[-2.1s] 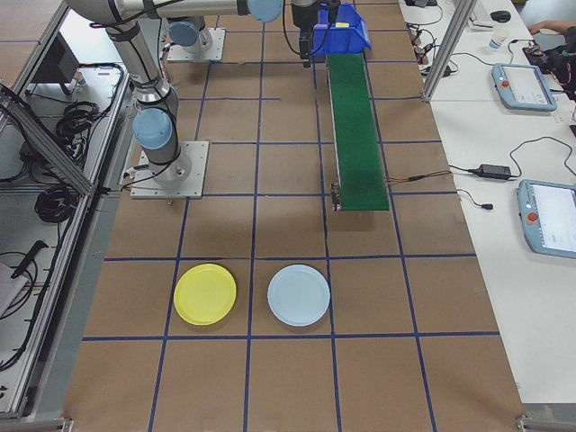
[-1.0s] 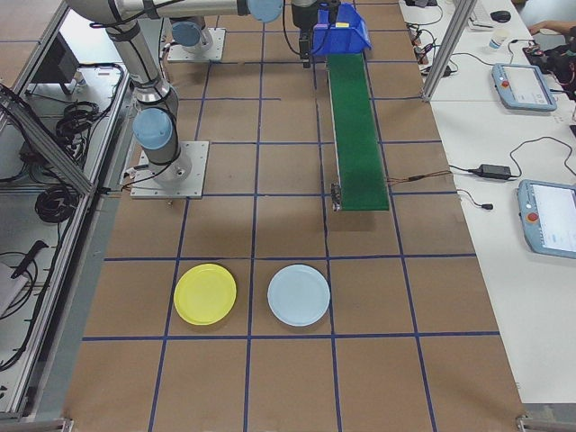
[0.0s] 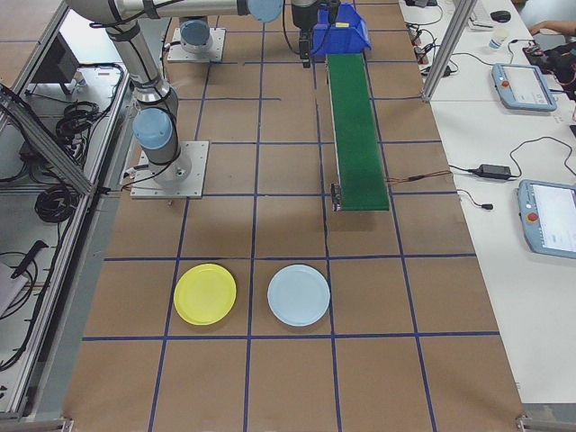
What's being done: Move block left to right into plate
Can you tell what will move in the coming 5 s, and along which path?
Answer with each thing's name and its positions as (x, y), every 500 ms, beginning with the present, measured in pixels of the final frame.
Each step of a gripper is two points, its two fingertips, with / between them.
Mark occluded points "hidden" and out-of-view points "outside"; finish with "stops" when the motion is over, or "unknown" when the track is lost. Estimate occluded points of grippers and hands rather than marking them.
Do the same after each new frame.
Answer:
purple block: hidden hidden hidden hidden hidden hidden hidden hidden hidden (341, 7) (344, 19)
right gripper: outside outside outside outside (328, 23)/(328, 14) (328, 23)/(328, 15) (328, 25)/(328, 17) (330, 21)/(330, 13) (334, 14)/(334, 6) (337, 10)/(337, 3) (342, 23)/(342, 13)

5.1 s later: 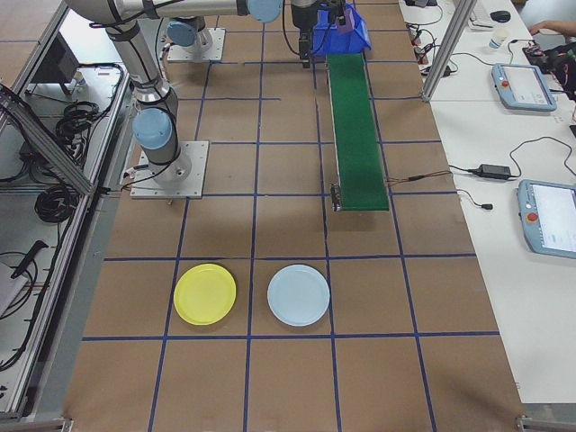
purple block: (345, 22) (350, 50) (351, 60) (352, 68) (352, 73) (353, 78) (353, 84) hidden hidden hidden hidden
yellow block: hidden hidden hidden (342, 28) (342, 28) (342, 28) (342, 28) (344, 20) (346, 11) (345, 27) (344, 43)
left gripper: (306, 67)/(306, 58) (306, 67)/(306, 58) (306, 68)/(306, 58) (306, 68)/(306, 58) (307, 70)/(307, 60) (327, 96)/(327, 85) (360, 137)/(360, 124) (363, 152)/(362, 139) (364, 166)/(363, 151) stops
right gripper: (343, 25)/(343, 15) (347, 54)/(347, 43) outside outside outside outside (342, 26)/(342, 18) (344, 19)/(344, 11) (347, 12)/(346, 4) (346, 23)/(345, 14) (345, 33)/(344, 24)

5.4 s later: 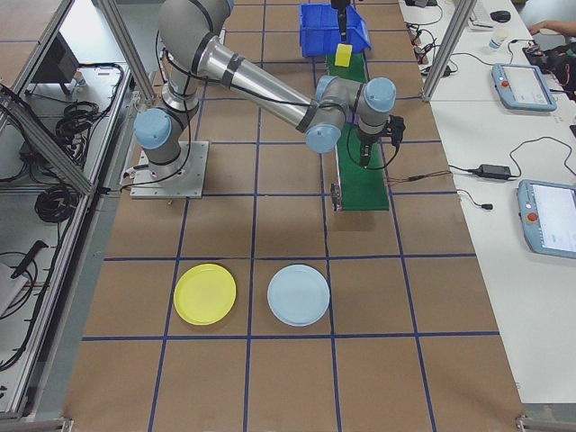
purple block: hidden hidden (359, 129) (360, 133) (360, 140) (361, 147) (363, 152) (364, 157) (364, 159) (348, 190) (326, 230)
yellow block: (343, 55) (344, 60) (345, 64) (346, 69) (347, 73) (348, 78) (348, 83) (349, 88) (351, 95) (351, 101) (352, 108)
left gripper: (364, 166)/(363, 152) (364, 166)/(363, 151) (364, 165)/(363, 151) (364, 165)/(364, 151) (364, 166)/(364, 152) (365, 167)/(364, 152) (368, 169)/(366, 154) (370, 170)/(368, 155) (367, 172)/(366, 157) (351, 203)/(350, 187) (331, 243)/(330, 228)

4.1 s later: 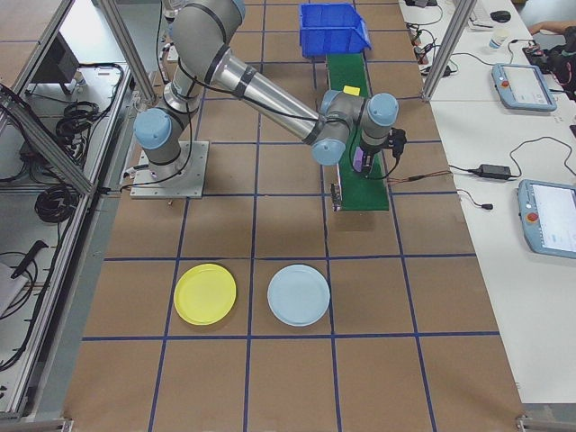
purple block: (364, 160) (342, 201) (321, 241) (300, 281) (296, 286) (292, 290) stops
yellow block: (351, 96) (351, 103) (352, 109) (352, 116) (353, 122) (354, 129) (355, 136) (356, 143) (357, 150) (357, 156) (357, 160)
left gripper: (366, 173)/(365, 158) (346, 213)/(345, 198) (326, 254)/(324, 238) (306, 295)/(304, 279) (312, 289)/(310, 273) (320, 281)/(317, 266) (330, 259)/(327, 244) (342, 222)/(341, 207) (354, 185)/(354, 169) (360, 167)/(361, 151) (357, 172)/(361, 156)

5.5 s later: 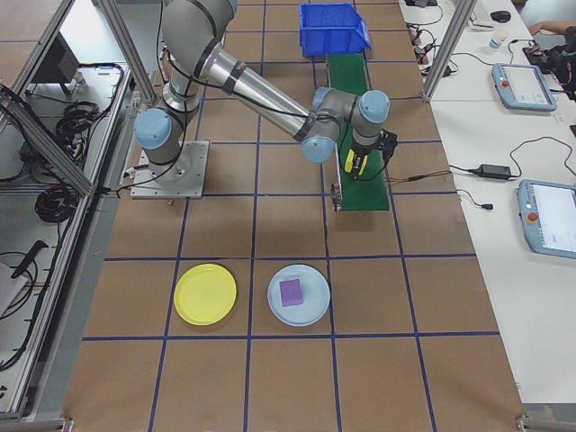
yellow block: (356, 162) (305, 207) (254, 252) (213, 287) stops
left gripper: (356, 174)/(360, 158) (303, 220)/(309, 204) (250, 266)/(258, 250) (208, 303)/(217, 287) (200, 310)/(208, 292) (216, 309)/(224, 291) (233, 307)/(239, 289) (253, 257)/(258, 241) (275, 182)/(278, 168) (297, 107)/(299, 95) (305, 75)/(307, 65)

